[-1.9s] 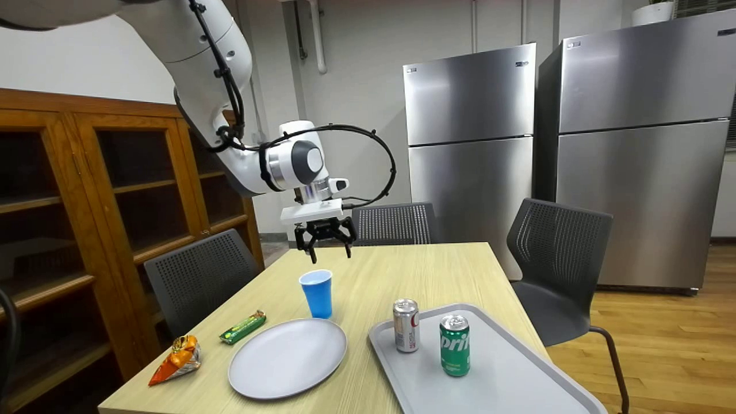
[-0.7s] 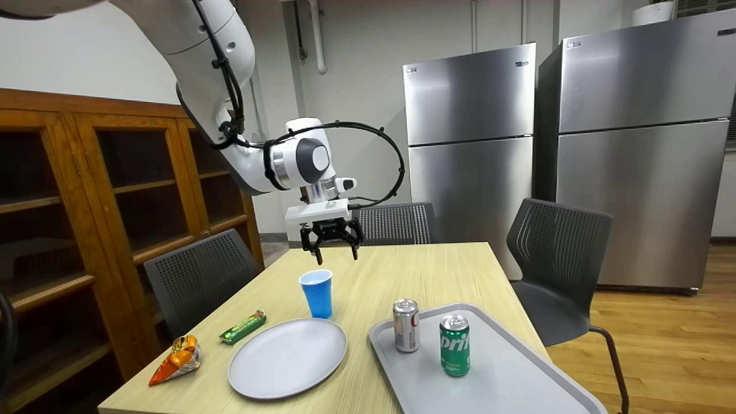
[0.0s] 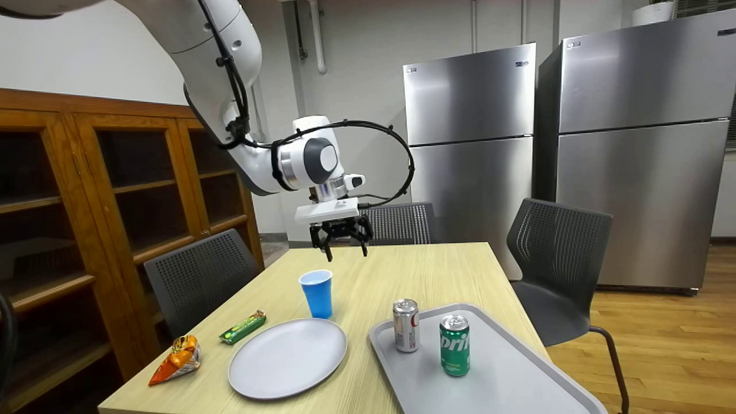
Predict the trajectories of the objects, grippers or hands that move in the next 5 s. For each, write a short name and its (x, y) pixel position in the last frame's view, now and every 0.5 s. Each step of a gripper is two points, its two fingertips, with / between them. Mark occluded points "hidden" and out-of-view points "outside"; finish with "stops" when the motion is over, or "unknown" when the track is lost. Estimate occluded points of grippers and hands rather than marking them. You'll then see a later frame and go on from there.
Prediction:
gripper: (365, 254)/(333, 260) (386, 254)/(353, 260) (406, 258)/(371, 264) (416, 271)/(380, 274) (422, 288)/(385, 291) (421, 298)/(384, 300) (423, 306)/(385, 307) (425, 314)/(387, 315) (425, 314)/(388, 315) (421, 316)/(395, 316) (415, 310)/(390, 310)

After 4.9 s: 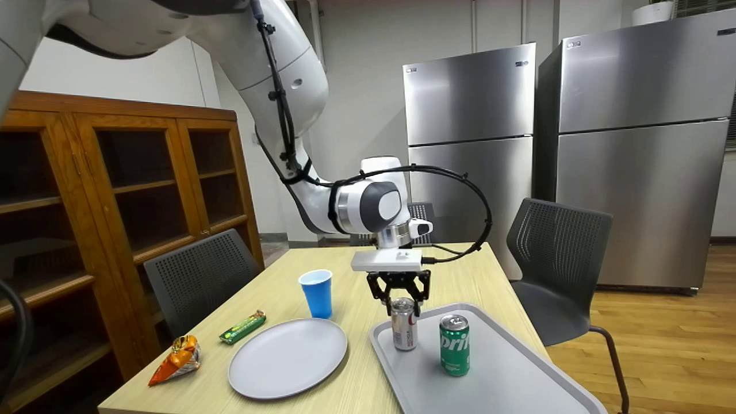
silver soda can: (404, 324) (385, 292) (355, 290) (324, 290) (290, 298) (270, 308) (268, 318) (263, 325) stops
gripper: (418, 315)/(393, 315) (400, 285)/(376, 285) (373, 269)/(348, 272) (338, 279)/(313, 283) (303, 285)/(278, 292) (283, 293)/(258, 302) (282, 303)/(257, 313) (275, 309)/(251, 319) (274, 312)/(250, 324) stops

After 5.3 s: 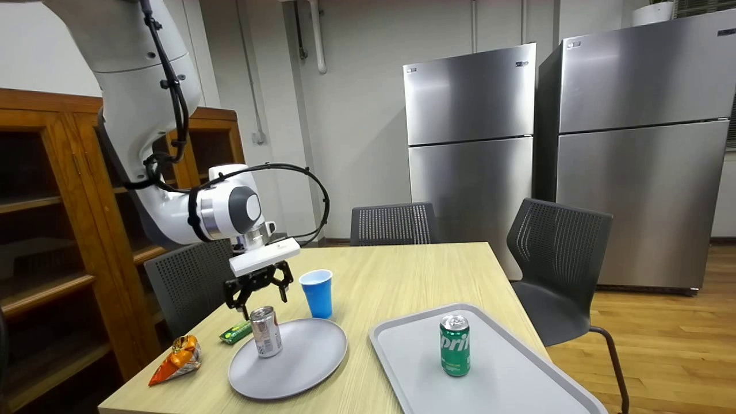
gripper: (283, 301)/(250, 318) (280, 274)/(244, 285) (292, 246)/(255, 256) (323, 236)/(287, 246) (330, 234)/(294, 245) (337, 239)/(300, 249) (370, 248)/(331, 255) (398, 256)/(357, 262) (417, 271)/(375, 274) stops

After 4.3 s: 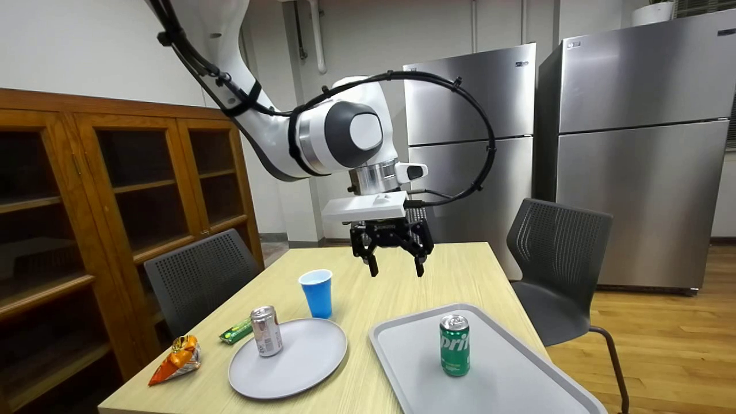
gripper: (421, 274)/(378, 276) (420, 274)/(377, 276) (424, 283)/(380, 283) (448, 297)/(404, 296) (469, 311)/(424, 308) (482, 315)/(437, 313) (484, 322)/(439, 319) (477, 329)/(434, 325) (480, 335)/(436, 330) (478, 342)/(442, 338) (475, 343)/(445, 339)

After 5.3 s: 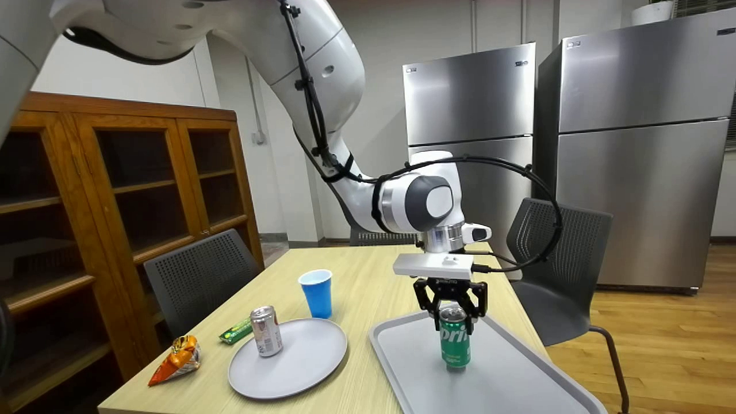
green Sprite can: (454, 337) (430, 314) (393, 306) (356, 308) (335, 315) (314, 321) (307, 328) (308, 335) (308, 342) stops
gripper: (471, 334)/(442, 331) (451, 306)/(422, 305) (409, 299)/(380, 300) (369, 301)/(341, 303) (345, 307)/(317, 312) (327, 310)/(300, 319) (320, 315)/(294, 326) (319, 324)/(294, 336) (320, 328)/(296, 341) (327, 316)/(291, 336) (334, 297)/(297, 315)

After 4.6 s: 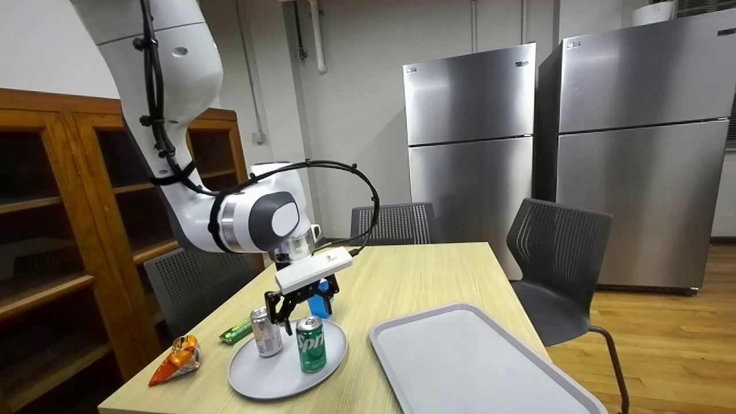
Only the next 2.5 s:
gripper: (327, 313)/(292, 333) (336, 293)/(299, 311) (345, 280)/(304, 293) (342, 273)/(299, 283) (333, 270)/(288, 276) (329, 271)/(283, 276)

